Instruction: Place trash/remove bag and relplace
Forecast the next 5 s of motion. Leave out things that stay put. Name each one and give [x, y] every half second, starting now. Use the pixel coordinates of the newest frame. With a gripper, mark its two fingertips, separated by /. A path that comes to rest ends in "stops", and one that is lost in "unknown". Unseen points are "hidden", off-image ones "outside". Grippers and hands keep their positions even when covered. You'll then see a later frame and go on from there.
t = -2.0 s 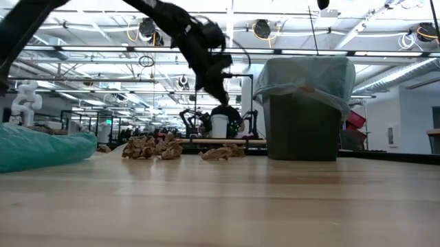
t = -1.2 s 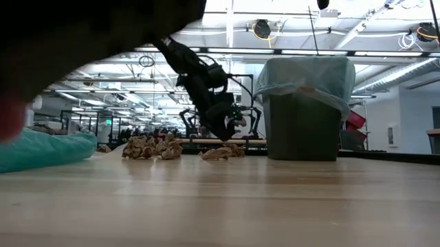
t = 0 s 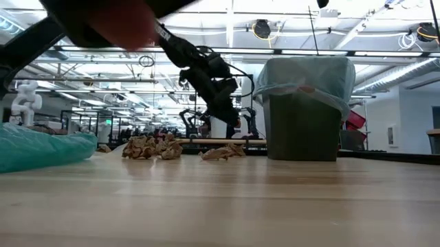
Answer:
crumpled brown paper: [234, 150] [228, 150] [214, 150] [214, 150] [213, 147] [216, 118] [252, 46] [290, 19] [286, 18] [277, 47] [286, 37]
robot's left gripper: [236, 125]/[238, 124] [207, 152]/[207, 152] [191, 103]/[191, 103] [217, 119]/[217, 117] [216, 148]/[216, 148] [207, 111]/[207, 111] [248, 18]/[248, 18] [290, 12]/[290, 10] [285, 14]/[290, 3] [274, 42]/[280, 33] [284, 33]/[287, 26]

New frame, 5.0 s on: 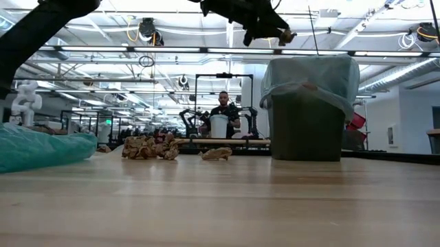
dark trash bin with plastic liner: [309, 106] [309, 106] [309, 106] [309, 106] [309, 106] [309, 106] [309, 106] [309, 106] [309, 106] [305, 106] [286, 105]
crumpled brown paper: [216, 154] [216, 154] [216, 154] [216, 154] [216, 154] [216, 154] [203, 105] [190, 56] [262, 56] hidden hidden
robot's left gripper: [284, 33]/[287, 26] [284, 29]/[287, 21] [283, 26]/[286, 19] [189, 21]/[190, 21] [148, 18]/[148, 18] [139, 4]/[139, 4] outside outside outside stops
robot's right gripper: outside [287, 7]/[288, 7] [292, 44]/[292, 44] [272, 10]/[272, 11] [228, 46]/[228, 49] [200, 104]/[204, 107] [207, 160]/[213, 160] [182, 48]/[182, 48] [273, 49]/[273, 49] [278, 69]/[288, 71] [251, 80]/[252, 80]

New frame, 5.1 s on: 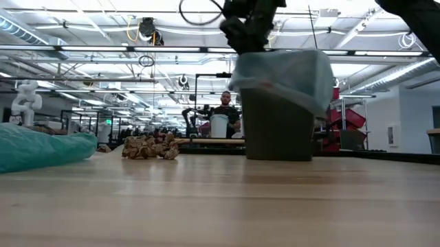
dark trash bin with plastic liner: [282, 104] [272, 102] stops
crumpled brown paper: [167, 148] [167, 148] [167, 148] [168, 148] [168, 147] [165, 95] [221, 50] hidden hidden hidden hidden
robot's right gripper: [238, 74]/[239, 75] [235, 52]/[239, 55] [175, 33]/[181, 42] [156, 114]/[164, 119] [157, 152]/[161, 153] [149, 82]/[150, 82] [210, 35]/[210, 35] [247, 61]/[251, 62] [184, 18]/[189, 33] [132, 95]/[139, 101] [126, 139]/[137, 141]

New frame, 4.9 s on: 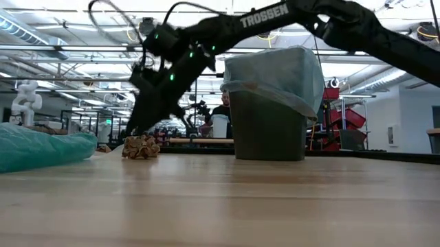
crumpled brown paper: [137, 148] [137, 146] [188, 12] [261, 50] hidden hidden hidden hidden hidden hidden hidden
crumpled brown paper: [144, 148] [144, 148] [144, 148] [144, 148] [144, 148] [144, 148] [144, 148] [149, 149] [150, 102] [189, 35] [250, 43]
robot's right gripper: [126, 128]/[136, 131] [133, 146]/[134, 146] [187, 11]/[187, 11] [261, 51]/[262, 52] [242, 45]/[254, 54] [165, 41]/[172, 52] [135, 118]/[146, 122] [134, 146]/[147, 149] [132, 132]/[132, 133] [187, 6]/[187, 6] [258, 60]/[259, 60]

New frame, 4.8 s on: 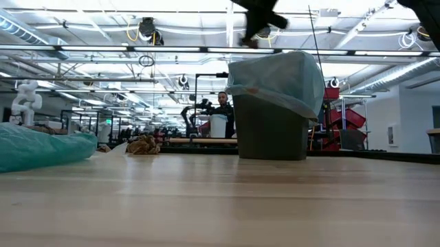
crumpled brown paper: [146, 145] [146, 145] [146, 145] [146, 145] [150, 148] [165, 127] [177, 61] hidden hidden hidden hidden
robot's left gripper: outside [139, 9]/[139, 9] [134, 52]/[136, 52] [137, 107]/[140, 108] [147, 145]/[151, 147] [156, 134]/[157, 134] [185, 49]/[185, 49] [255, 32]/[255, 31] [264, 44]/[269, 32] [168, 58]/[174, 56] [127, 123]/[129, 124]
robot's right gripper: [245, 42]/[245, 42] [248, 54]/[256, 59] outside/[253, 1] outside outside outside outside outside stops

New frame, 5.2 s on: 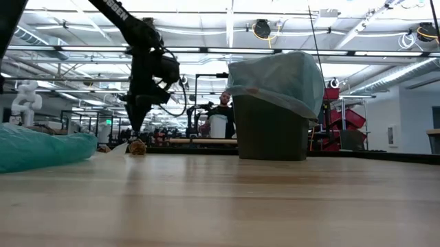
crumpled brown paper: [137, 148] [137, 148] [135, 148] [133, 148] [133, 148] [134, 147] [134, 145] [134, 144] hidden [250, 35] hidden
robot's left gripper: [134, 129]/[136, 130] [137, 143]/[138, 144] [135, 149]/[135, 149] [179, 66]/[179, 66] [155, 73]/[155, 73] [134, 134]/[137, 135] [133, 152]/[137, 155] [158, 123]/[158, 123] outside [256, 36]/[258, 29] [240, 34]/[243, 23]

